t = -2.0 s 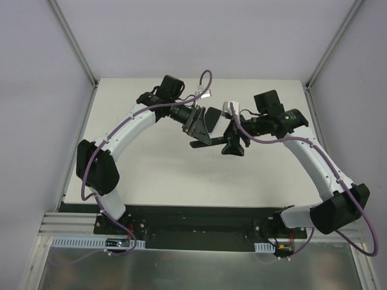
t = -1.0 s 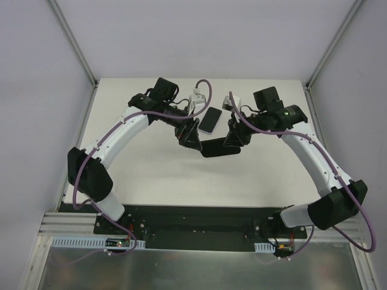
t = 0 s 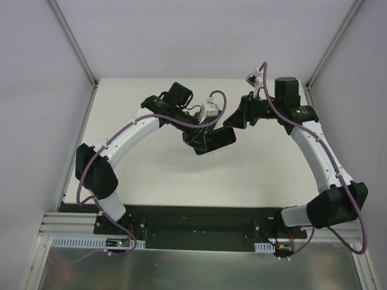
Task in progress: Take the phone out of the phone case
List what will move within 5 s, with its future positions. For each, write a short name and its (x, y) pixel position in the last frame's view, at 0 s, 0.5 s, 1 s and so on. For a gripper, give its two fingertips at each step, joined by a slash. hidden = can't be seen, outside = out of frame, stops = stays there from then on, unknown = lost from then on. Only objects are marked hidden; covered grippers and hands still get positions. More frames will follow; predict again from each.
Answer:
black phone in black case: (215, 141) (215, 141) (214, 141) (214, 138) (214, 138) (215, 137) (211, 140) (207, 141) (205, 139) stops
left gripper: (206, 150)/(202, 149) (206, 151)/(202, 149) (206, 151)/(202, 149) (207, 147)/(204, 146) (209, 146)/(206, 144) (209, 146)/(206, 144) (203, 150)/(200, 148) (199, 152)/(196, 150) (197, 150)/(194, 149) stops
right gripper: (223, 124)/(226, 123) (221, 128)/(223, 126) (221, 130)/(223, 127) (222, 127)/(223, 124) (222, 125)/(224, 122) (232, 119)/(233, 114) (227, 129)/(229, 122) (224, 136)/(227, 128) (225, 136)/(228, 127) (226, 135)/(229, 127) (224, 138)/(226, 131)

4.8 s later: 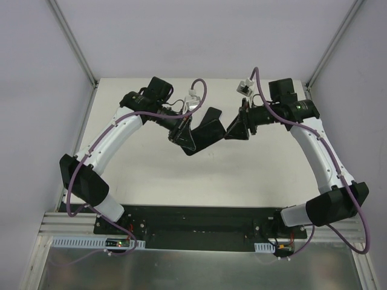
black phone in black case: (203, 138) (203, 137) (203, 136) (205, 137) (206, 139) (209, 142) (212, 144) (210, 142) (208, 137) stops
left gripper: (195, 150)/(192, 149) (195, 149)/(192, 148) (195, 148)/(192, 147) (196, 150)/(193, 149) (198, 152)/(195, 150) (201, 156)/(198, 154) (203, 159)/(200, 157) (206, 156)/(202, 154) (208, 150)/(205, 148) (207, 149)/(203, 148) (205, 150)/(201, 147)
right gripper: (224, 138)/(227, 130) (222, 139)/(224, 133) (220, 139)/(221, 136) (223, 144)/(224, 140) (226, 148)/(226, 144) (229, 154)/(229, 149) (231, 158)/(231, 153) (225, 154)/(226, 148) (219, 147)/(221, 142) (217, 132)/(220, 127) (214, 123)/(216, 120)

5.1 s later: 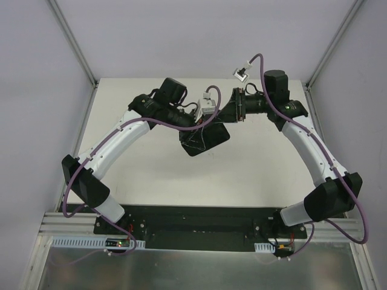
black phone in black case: (206, 138) (205, 139) (204, 140) (203, 140) (201, 141) (199, 141) (198, 142) (201, 146) (203, 149) (202, 146) (202, 145)
left gripper: (204, 150)/(201, 147) (203, 150)/(200, 148) (203, 151)/(200, 149) (201, 151)/(198, 149) (199, 152)/(196, 149) (197, 152)/(195, 149) (195, 153)/(193, 150) (198, 157)/(195, 153) (200, 159)/(197, 156) (199, 156)/(196, 153) (200, 156)/(197, 153)
right gripper: (213, 121)/(215, 118) (213, 124)/(215, 121) (213, 127)/(215, 123) (213, 128)/(214, 125) (212, 129)/(213, 126) (211, 130)/(213, 127) (210, 130)/(212, 127) (217, 125)/(219, 121) (225, 122)/(227, 117) (230, 138)/(231, 129) (224, 143)/(225, 137)

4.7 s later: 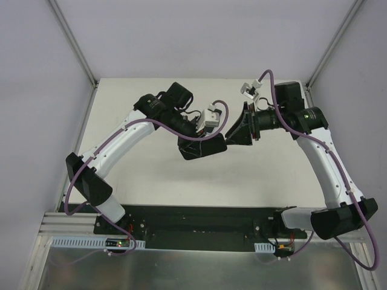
black phone in black case: (203, 146) (202, 145) (202, 145) (201, 146) (200, 147) (197, 148) (195, 149) stops
left gripper: (200, 156)/(197, 153) (200, 156)/(197, 153) (200, 155)/(197, 152) (199, 157)/(196, 154) (198, 158)/(195, 155) (196, 159)/(193, 156) stops
right gripper: (225, 143)/(226, 136) (223, 143)/(224, 137) (221, 144)/(222, 138) (219, 144)/(221, 139) (218, 144)/(220, 140) (215, 145)/(217, 140) (213, 146)/(215, 142) (212, 145)/(214, 141) (212, 144)/(214, 140) (211, 141)/(213, 138) (209, 139)/(212, 136)

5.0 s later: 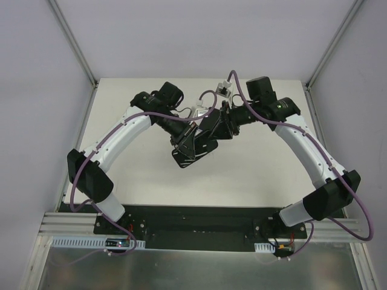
black phone in black case: (195, 150) (194, 150) (193, 151) (190, 153) (187, 155) (185, 156) stops
left gripper: (194, 159)/(191, 156) (193, 159)/(190, 157) (193, 160)/(190, 157) (189, 162)/(186, 159) (186, 164)/(184, 161) (188, 162)/(186, 159) (191, 159)/(189, 157) stops
right gripper: (209, 138)/(212, 136) (207, 138)/(210, 135) (205, 137)/(208, 135) (202, 141)/(204, 138) (200, 142)/(202, 139) (199, 143)/(201, 140) (199, 144)/(201, 141) stops

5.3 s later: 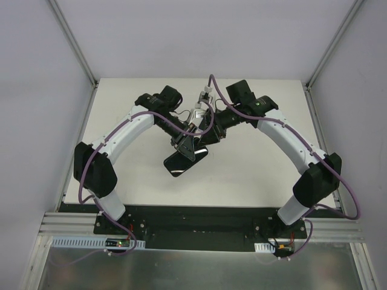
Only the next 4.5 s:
black phone in black case: (186, 159) (183, 159) (183, 157) (184, 155) (188, 157) (197, 172) (198, 168) (199, 164) (202, 159) (203, 159)
left gripper: (195, 161)/(191, 158) (194, 160)/(191, 158) (196, 157)/(192, 155) (201, 151)/(198, 149) (200, 150)/(197, 149) (197, 145)/(194, 145) (193, 137)/(190, 138) (194, 133)/(192, 135) (199, 134)/(197, 135) (201, 136)/(199, 137)
right gripper: (198, 146)/(200, 143) (196, 144)/(199, 142) (195, 143)/(198, 141) (196, 140)/(198, 138) (198, 143)/(200, 141) (204, 159)/(205, 156) (204, 156)/(206, 153) (205, 152)/(206, 149) (206, 149)/(208, 146) (207, 149)/(209, 146)

